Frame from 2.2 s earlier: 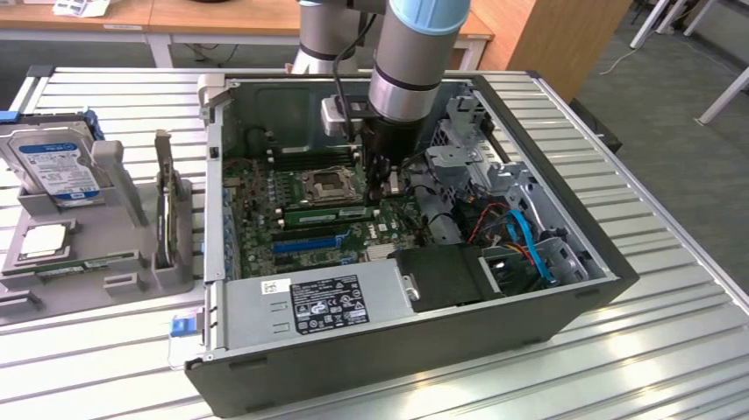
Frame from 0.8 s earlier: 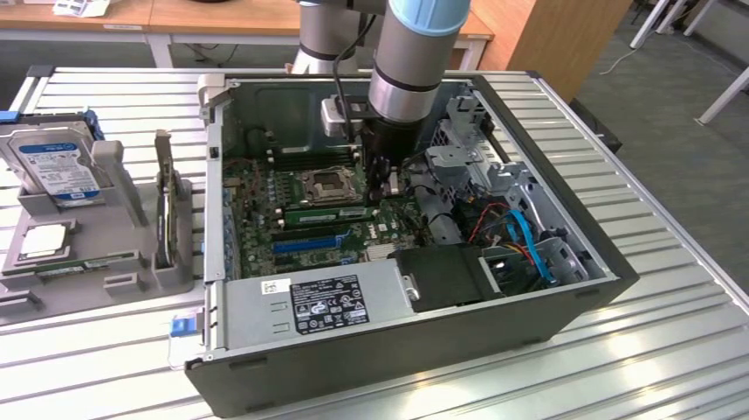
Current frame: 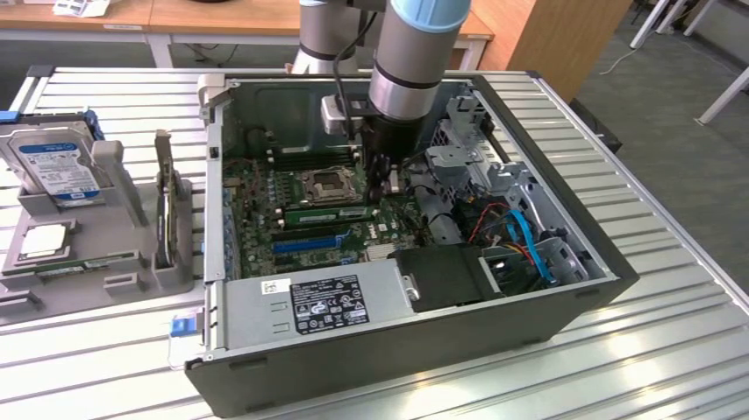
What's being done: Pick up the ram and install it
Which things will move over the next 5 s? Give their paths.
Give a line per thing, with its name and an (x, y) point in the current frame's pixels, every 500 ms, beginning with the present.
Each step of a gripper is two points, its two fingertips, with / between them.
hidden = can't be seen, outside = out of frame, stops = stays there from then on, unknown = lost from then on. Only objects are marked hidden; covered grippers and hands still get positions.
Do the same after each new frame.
black robot gripper: (371, 205)/(371, 201) (372, 202)/(372, 197) (374, 199)/(374, 194) (374, 195)/(374, 190) (374, 192)/(374, 188) (374, 191)/(374, 187) (374, 191)/(374, 187) (369, 191)/(369, 187) (362, 192)/(362, 187) (353, 193)/(353, 188) (345, 194)/(345, 189)

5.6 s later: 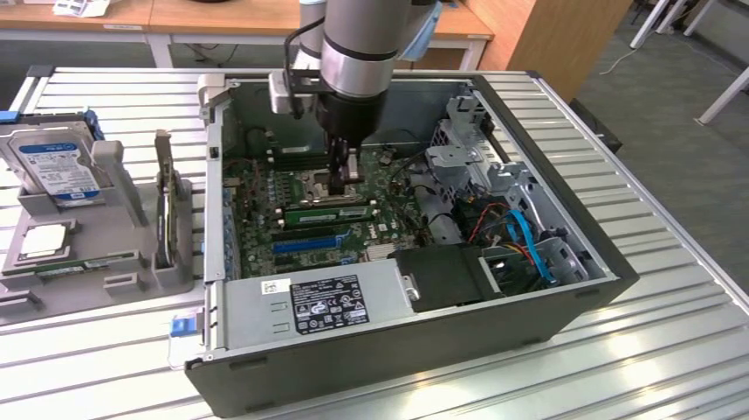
black robot gripper: (336, 195)/(336, 190) (327, 195)/(327, 191) (318, 196)/(318, 191) (312, 197)/(313, 192) (309, 198)/(310, 193) (309, 199)/(310, 194) (309, 199)/(310, 195) (309, 201)/(310, 197) stops

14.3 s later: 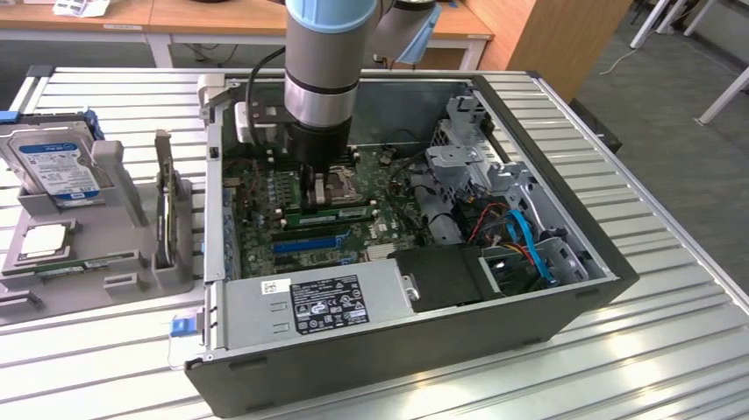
black robot gripper: (309, 213)/(310, 209) (309, 211)/(310, 207) (309, 208)/(310, 204) (309, 204)/(310, 199) (309, 199)/(310, 194) (310, 194)/(311, 189) (310, 188)/(311, 184) (310, 183)/(311, 178) (310, 176)/(311, 172) (311, 169)/(312, 165) (311, 166)/(312, 161)

